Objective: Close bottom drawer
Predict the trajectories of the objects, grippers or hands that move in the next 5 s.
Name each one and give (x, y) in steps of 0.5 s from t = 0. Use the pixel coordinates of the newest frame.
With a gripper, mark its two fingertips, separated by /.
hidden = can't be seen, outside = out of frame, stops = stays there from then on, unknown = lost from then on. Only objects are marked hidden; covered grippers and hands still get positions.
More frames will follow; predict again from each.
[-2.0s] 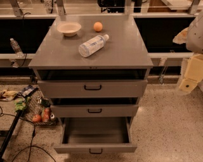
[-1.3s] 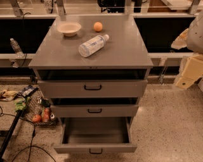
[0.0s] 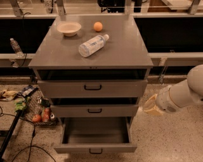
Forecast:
robot gripper with yellow fingers: (143, 108)/(143, 110) (136, 117)/(136, 119) (128, 121)/(128, 124) (124, 127)/(124, 129) (121, 135)/(122, 137) (121, 136)/(121, 138) (119, 143)/(120, 145) (117, 147)/(117, 149) (115, 150)/(115, 152) (114, 151)/(114, 153) (114, 147)/(114, 149)

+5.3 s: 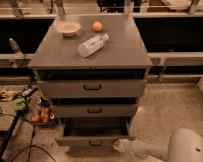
grey drawer with black handle: (95, 130) (96, 128) (96, 126) (96, 124) (96, 123) (96, 122) stops
robot gripper with yellow fingers: (114, 144)/(114, 146) (114, 141)/(114, 143) (114, 138)/(114, 140) (114, 135)/(114, 137) (115, 132)/(115, 134) (116, 129)/(116, 130) (115, 128)/(115, 129) (115, 128)/(115, 129) (115, 128)/(115, 129) (115, 131)/(115, 132) (116, 136)/(116, 138)

